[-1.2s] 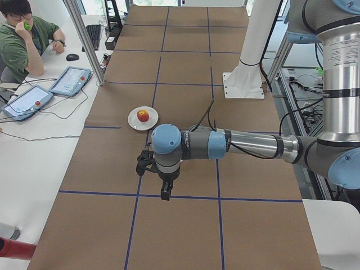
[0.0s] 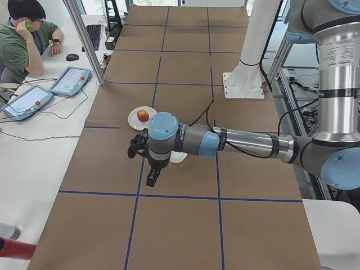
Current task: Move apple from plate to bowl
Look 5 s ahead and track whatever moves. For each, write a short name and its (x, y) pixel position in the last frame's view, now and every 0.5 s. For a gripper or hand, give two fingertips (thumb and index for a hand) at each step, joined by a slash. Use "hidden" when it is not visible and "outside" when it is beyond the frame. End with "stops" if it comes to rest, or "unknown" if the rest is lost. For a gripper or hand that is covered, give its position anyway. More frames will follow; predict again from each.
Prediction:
red-yellow apple: (143, 116) (143, 116) (143, 116) (143, 116) (143, 116) (143, 116) (144, 117) (146, 120) (148, 123) (159, 133) (170, 144)
black robot gripper: (150, 186)/(152, 182) (143, 149)/(145, 145) (137, 115)/(138, 111) (137, 116)/(138, 112) (138, 117)/(139, 114) (140, 119)/(141, 115) (142, 122)/(143, 117) (143, 125)/(144, 119) (144, 128)/(147, 122) (157, 139)/(159, 133) (170, 151)/(171, 144)
human hand on the left: (28, 26)/(26, 21) (41, 29)/(43, 26) (54, 32)/(59, 31) (63, 38)/(68, 38) (67, 41)/(71, 41) (62, 40)/(66, 40) (60, 40)/(64, 40) stops
human hand on the right: (52, 51)/(53, 55) (51, 51)/(53, 55) (51, 51)/(53, 56) (49, 50)/(50, 55) (47, 49)/(48, 54) (47, 49)/(47, 54) (47, 50)/(48, 54) (48, 50)/(49, 54) (49, 50)/(50, 54) (47, 40)/(47, 40) (45, 30)/(45, 26)

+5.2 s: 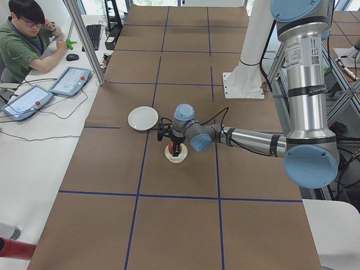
black robot gripper: (175, 156)/(176, 148) (177, 157)/(177, 149) (178, 158)/(178, 150) (179, 159)/(179, 151) (171, 166)/(172, 160) (163, 174)/(165, 168) (162, 185)/(164, 179) (168, 197)/(170, 192) (169, 198)/(171, 194) stops

